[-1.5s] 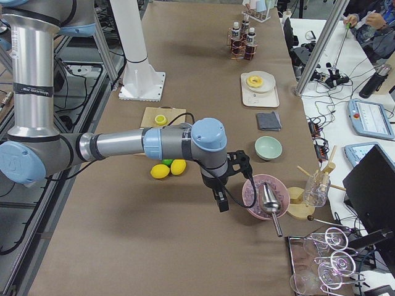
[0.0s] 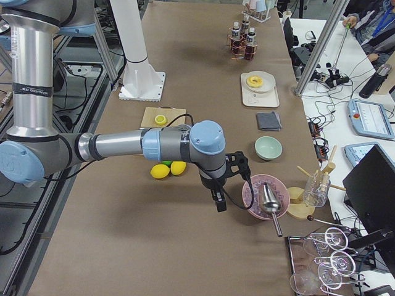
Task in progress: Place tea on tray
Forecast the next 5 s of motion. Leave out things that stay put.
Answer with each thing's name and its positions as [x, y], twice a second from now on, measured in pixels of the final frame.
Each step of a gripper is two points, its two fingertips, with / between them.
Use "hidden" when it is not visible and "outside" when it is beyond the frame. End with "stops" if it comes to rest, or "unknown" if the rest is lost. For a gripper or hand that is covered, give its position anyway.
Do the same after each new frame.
tea bottle with white cap: [235, 39] [235, 39] [235, 39] [235, 39] [235, 39] [235, 39] [235, 39] [236, 37] [237, 32] [238, 27] [234, 30]
robot's left gripper: outside outside/[233, 4] [235, 11]/[235, 17] [238, 18]/[238, 24] [235, 25]/[235, 30] [234, 25]/[234, 31] [235, 25]/[234, 30] [236, 25]/[235, 30] [236, 26]/[236, 28] [240, 17]/[239, 19] [237, 7]/[237, 10]

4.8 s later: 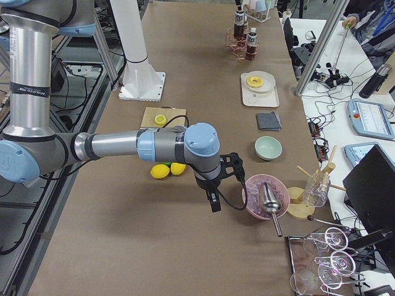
tea bottle with white cap: [239, 24] [227, 38] [217, 51] [209, 64] [204, 73] stops
robot's left gripper: [240, 9]/[240, 12] [229, 15]/[229, 17] [217, 41]/[217, 44] [206, 57]/[206, 60] [204, 60]/[204, 64] [204, 62]/[204, 65] [205, 61]/[205, 65] [214, 45]/[213, 53] [230, 16]/[227, 23] outside/[231, 4] outside
robot's right gripper: [209, 185]/[216, 207] [209, 185]/[215, 208] [208, 185]/[214, 208] [207, 185]/[213, 208] [207, 184]/[213, 207] [207, 184]/[213, 206] [208, 181]/[214, 204] [228, 154]/[233, 175] [242, 110]/[247, 127] [229, 73]/[231, 87] [212, 56]/[212, 68]

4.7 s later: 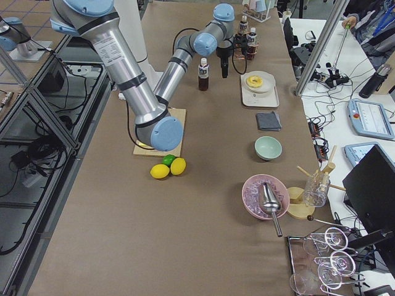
tea bottle with white cap: [203, 76] [203, 76] [203, 76] [203, 76] [208, 76] [218, 76] [228, 75] [244, 81] [263, 91] stops
robot's right gripper: [225, 65]/[226, 79] [208, 55]/[208, 66] [203, 52]/[203, 62] [203, 56]/[203, 64] [203, 60]/[203, 66] [204, 61]/[204, 64] [221, 60]/[221, 63] [253, 66]/[254, 70] [266, 75]/[266, 79] stops

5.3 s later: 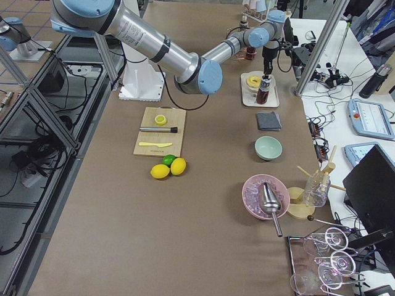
robot's right gripper: [265, 75]/[266, 78] [265, 66]/[267, 76] [261, 66]/[264, 77] [261, 104]/[269, 118] [246, 159]/[257, 179] [219, 191]/[228, 215] [216, 190]/[225, 214] [218, 183]/[226, 206] [212, 185]/[221, 208] [209, 185]/[218, 207] [208, 186]/[217, 208]

